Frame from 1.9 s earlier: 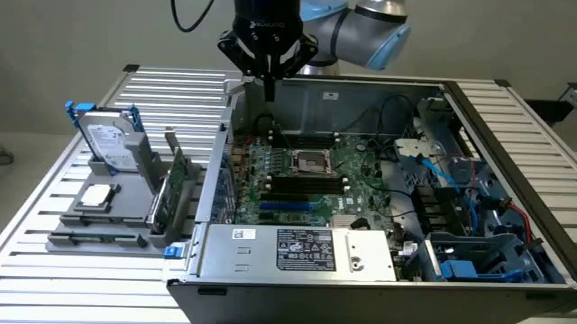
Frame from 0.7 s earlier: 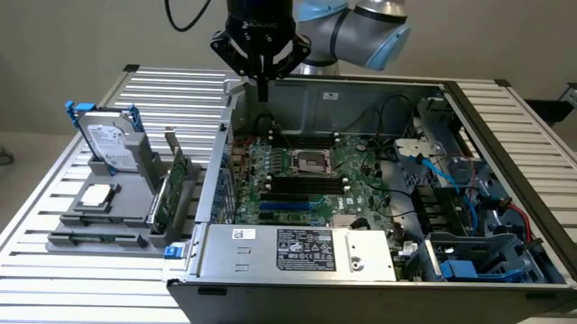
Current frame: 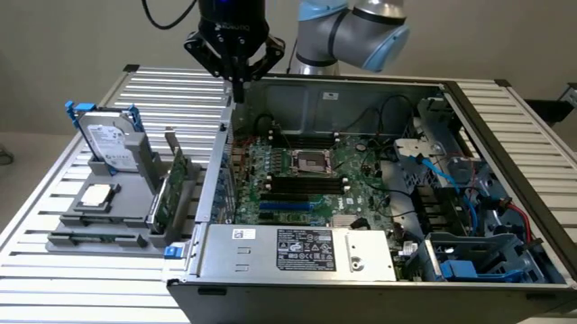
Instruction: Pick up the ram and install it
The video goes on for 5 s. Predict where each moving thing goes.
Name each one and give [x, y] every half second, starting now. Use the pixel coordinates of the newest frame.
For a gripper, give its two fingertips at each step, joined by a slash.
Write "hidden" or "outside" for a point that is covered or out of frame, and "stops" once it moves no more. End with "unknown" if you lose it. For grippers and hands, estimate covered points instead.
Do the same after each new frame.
gripper: [241, 98]/[240, 98] [224, 100]/[223, 100] [207, 101]/[207, 101] [191, 103]/[191, 103] [177, 106]/[176, 106] [161, 109]/[161, 109] [145, 112]/[145, 112] [131, 117]/[130, 117] [123, 124]/[122, 124] [116, 130]/[115, 130] [109, 136]/[109, 136]

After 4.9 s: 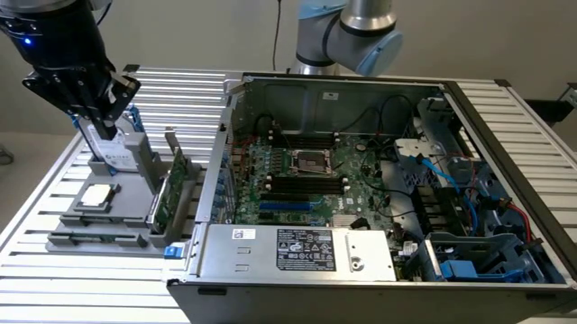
gripper: [111, 135]/[110, 135] [105, 139]/[104, 139] [100, 143]/[100, 143] [96, 146]/[96, 145] [91, 146]/[90, 146] stops

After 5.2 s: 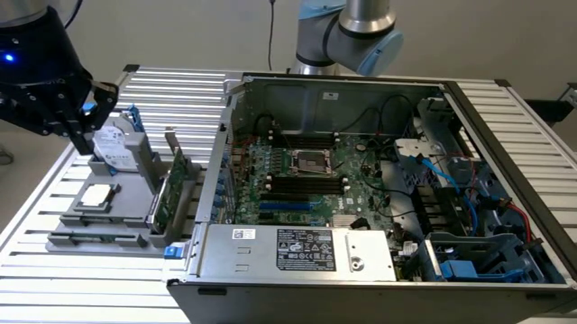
gripper: [89, 149]/[88, 149] [88, 151]/[88, 151] [88, 152]/[88, 152] [89, 154]/[88, 154] [89, 155]/[88, 155] [89, 157]/[89, 157] [90, 159]/[89, 159] [90, 161]/[90, 161] [91, 162]/[90, 163] stops

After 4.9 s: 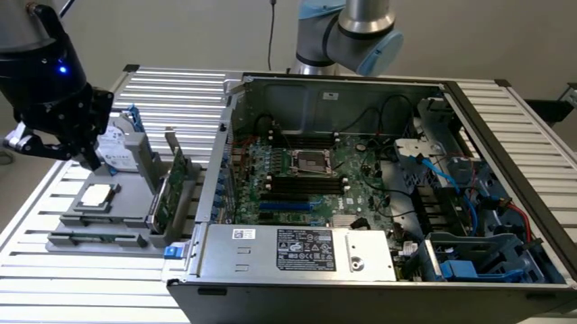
gripper: [92, 166]/[92, 166] [93, 167]/[93, 167] [93, 168]/[93, 168] [94, 169]/[94, 170] [92, 170]/[92, 171] [92, 168]/[85, 179] [84, 172]/[74, 187] [79, 179]/[69, 194] [78, 189]/[68, 204] [79, 196]/[69, 211] [81, 202]/[71, 217]

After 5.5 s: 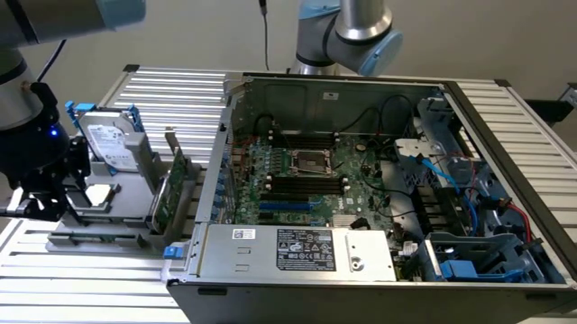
gripper: [83, 206]/[74, 222] [85, 211]/[76, 227] [87, 215]/[79, 231] [90, 219]/[82, 234] [92, 222]/[85, 237] [94, 225]/[88, 240] [97, 228]/[90, 244] [99, 231]/[93, 246] [102, 231]/[97, 246] stops

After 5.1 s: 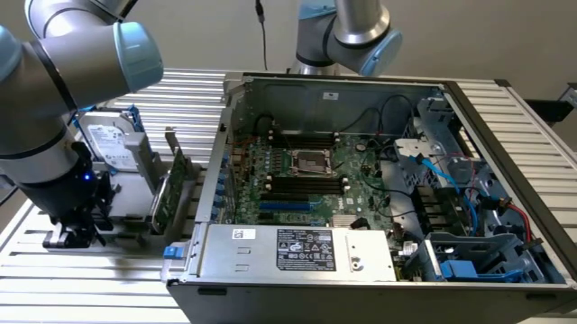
green RAM stick: [96, 238] [96, 238] [96, 238] [96, 238] [96, 238] [96, 238] [93, 234] [88, 227] [81, 220] [81, 212] [81, 207]
gripper: [105, 231]/[98, 246] [105, 232]/[98, 247] [104, 234]/[100, 244] [104, 237]/[101, 243] [103, 239]/[102, 241] [103, 239]/[102, 241] [101, 236]/[100, 238] [95, 229]/[94, 231] [89, 221]/[88, 223] [85, 212]/[84, 215] [89, 204]/[88, 206]

